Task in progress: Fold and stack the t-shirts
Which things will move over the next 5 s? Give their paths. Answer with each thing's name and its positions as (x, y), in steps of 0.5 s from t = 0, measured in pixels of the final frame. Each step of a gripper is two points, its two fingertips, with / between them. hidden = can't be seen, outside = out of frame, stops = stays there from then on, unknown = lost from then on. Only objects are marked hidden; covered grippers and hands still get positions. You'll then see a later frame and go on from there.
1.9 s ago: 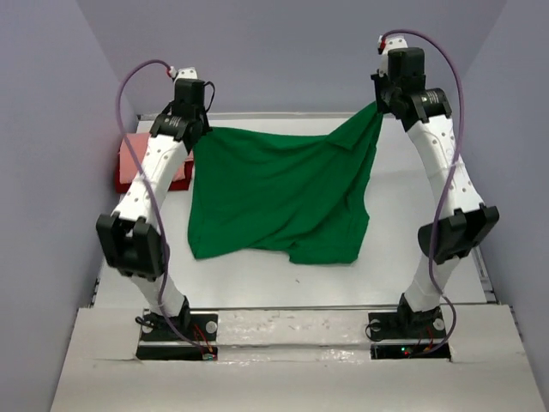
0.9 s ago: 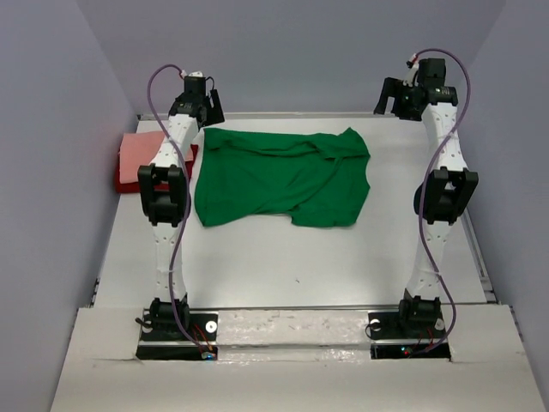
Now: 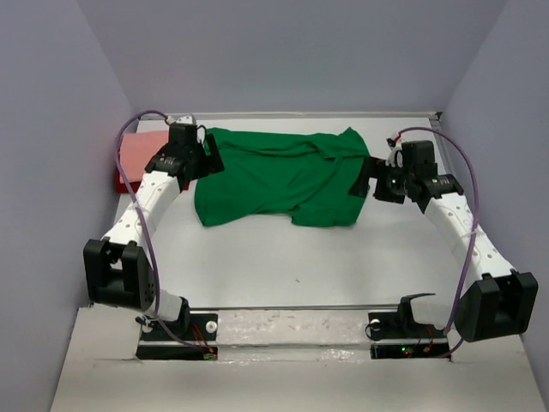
robot's left gripper: (192, 173)/(219, 165) (201, 195)/(226, 187) (202, 206)/(224, 195) (204, 215)/(225, 204) (200, 221)/(221, 211) (207, 228)/(225, 219) (213, 225)/(218, 223) (207, 226)/(213, 224) (200, 224)/(210, 220) (202, 218)/(217, 213) (205, 218)/(218, 213)
robot's right gripper: (349, 192)/(373, 196) (339, 202)/(357, 214) (345, 207)/(360, 223) (342, 210)/(356, 227) (343, 202)/(358, 217) (344, 199)/(359, 214) (344, 199)/(359, 215) (344, 202)/(359, 216) (343, 202)/(357, 217) stops

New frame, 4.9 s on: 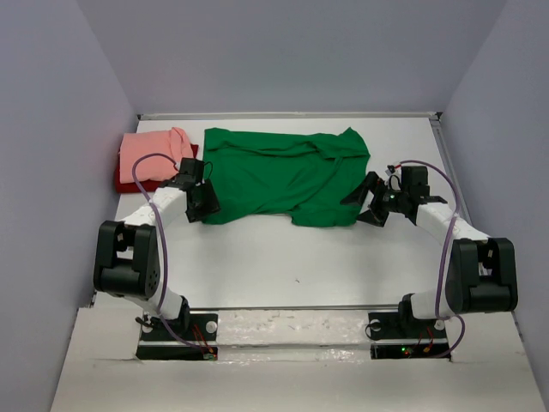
green t-shirt: (282, 176) (282, 176) (285, 175) (286, 174) (289, 173) (292, 172) (292, 166) (279, 149) (288, 148) (293, 147) (296, 116)
robot's left gripper: (204, 218)/(218, 213) (215, 219)/(216, 218) (214, 210)/(214, 210) (213, 203)/(213, 203) (213, 202)/(213, 202) (210, 183)/(210, 183) (201, 164)/(201, 164) (166, 109)/(166, 109) (175, 94)/(175, 94) (183, 81)/(183, 81) (191, 66)/(191, 66)
robot's right gripper: (341, 202)/(355, 216) (343, 196)/(357, 210) (344, 214)/(360, 230) (342, 216)/(352, 227) (342, 222)/(342, 222) (360, 175)/(360, 175) (384, 141)/(384, 141) (421, 104)/(421, 104) (427, 87)/(427, 87) (421, 81)/(421, 81) (402, 73)/(402, 73)

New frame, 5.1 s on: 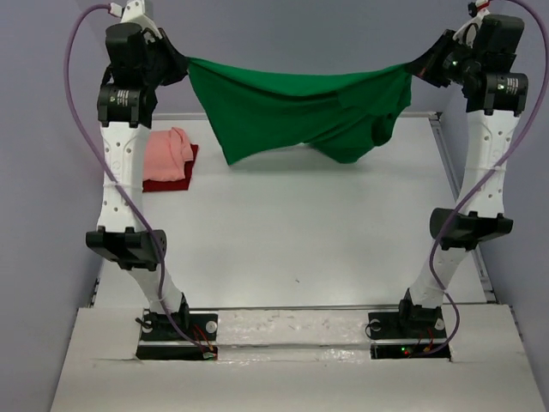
green t-shirt: (297, 109) (311, 152) (311, 205) (308, 220) (307, 228) (301, 234) stops
robot's left gripper: (186, 59)/(186, 59) (196, 120)/(196, 120) (194, 180)/(194, 180) (202, 211)/(202, 211) (199, 223)/(199, 222) (165, 233)/(192, 217) (223, 202)/(223, 202) (239, 182)/(241, 182) (207, 172)/(224, 165) (212, 178)/(227, 172) (209, 180)/(224, 173)
robot's right gripper: (406, 66)/(406, 66) (394, 122)/(394, 122) (391, 202)/(391, 202) (393, 242)/(393, 242) (391, 259)/(393, 261) (393, 243)/(405, 251) (363, 196)/(363, 196) (345, 170)/(349, 171) (361, 150)/(375, 158) (350, 160)/(362, 168) (345, 161)/(354, 169)

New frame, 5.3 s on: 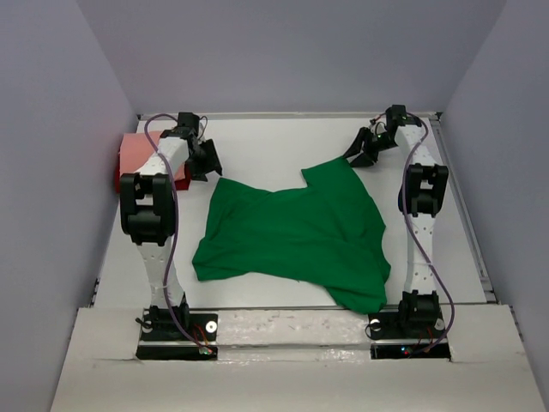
green t-shirt: (301, 234) (301, 235) (301, 235) (302, 234) (302, 234) (302, 233) (299, 225) (291, 207) (282, 189) (287, 187) (298, 190)
robot's left gripper: (208, 180)/(221, 174) (198, 183)/(211, 178) (195, 185)/(204, 182) (207, 187)/(218, 182) (218, 180)/(224, 178) (224, 178)/(224, 178) (218, 164)/(218, 164) (203, 125)/(203, 125) (179, 118)/(179, 118) (170, 135)/(170, 135) (171, 138)/(171, 138)
robot's right gripper: (342, 159)/(348, 166) (336, 169)/(340, 174) (339, 175)/(339, 175) (345, 165)/(345, 165) (346, 165)/(346, 165) (347, 163)/(347, 163) (354, 152)/(354, 152) (363, 136)/(363, 136) (391, 138)/(391, 138) (409, 146)/(409, 146) (422, 136)/(422, 136)

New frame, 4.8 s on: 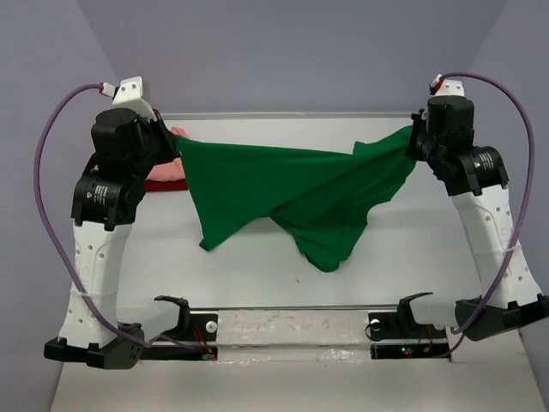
green t-shirt: (292, 189) (307, 191) (299, 204) (306, 209) (320, 220) (317, 213) (312, 212) stops
robot's left gripper: (175, 135)/(175, 135) (159, 144)/(159, 144) (155, 151)/(155, 151) (148, 161)/(148, 161) (203, 157)/(203, 157) (222, 159)/(222, 159) (234, 169)/(234, 169) (217, 169)/(237, 164) (234, 179)/(247, 174) stops
robot's right gripper: (416, 140)/(416, 140) (447, 141)/(447, 141) (460, 153)/(460, 153) (461, 155)/(461, 155) (422, 137)/(422, 137) (391, 125)/(391, 125) (377, 128)/(377, 128) (370, 125)/(370, 125) stops

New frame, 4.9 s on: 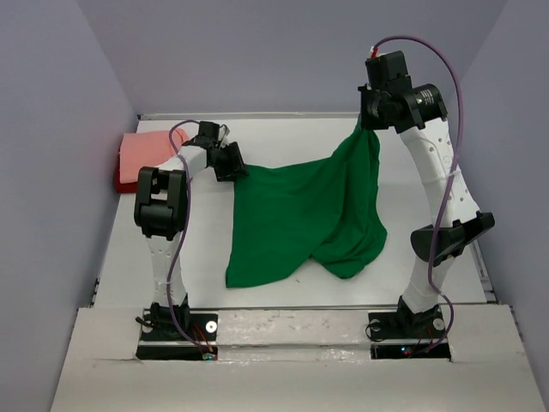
green t-shirt: (310, 213) (310, 213) (311, 214) (297, 212) (288, 189) (296, 192) (300, 204) (305, 216) (294, 223) (296, 219) (311, 212)
robot's left gripper: (236, 179)/(249, 174) (237, 179)/(248, 175) (242, 179)/(242, 179) (229, 148)/(229, 148) (202, 117)/(202, 117) (166, 148)/(166, 148) (157, 164)/(157, 164) (156, 178)/(156, 178) (125, 182)/(125, 182) (136, 174)/(136, 174) (194, 129)/(194, 129)
robot's right gripper: (370, 121)/(370, 121) (370, 121)/(370, 121) (370, 121)/(370, 121) (367, 143)/(367, 143) (396, 138)/(396, 138) (431, 141)/(431, 141) (459, 136)/(459, 136) (466, 143)/(466, 143) (470, 143)/(470, 143) (479, 153)/(479, 153) (390, 103)/(390, 103)

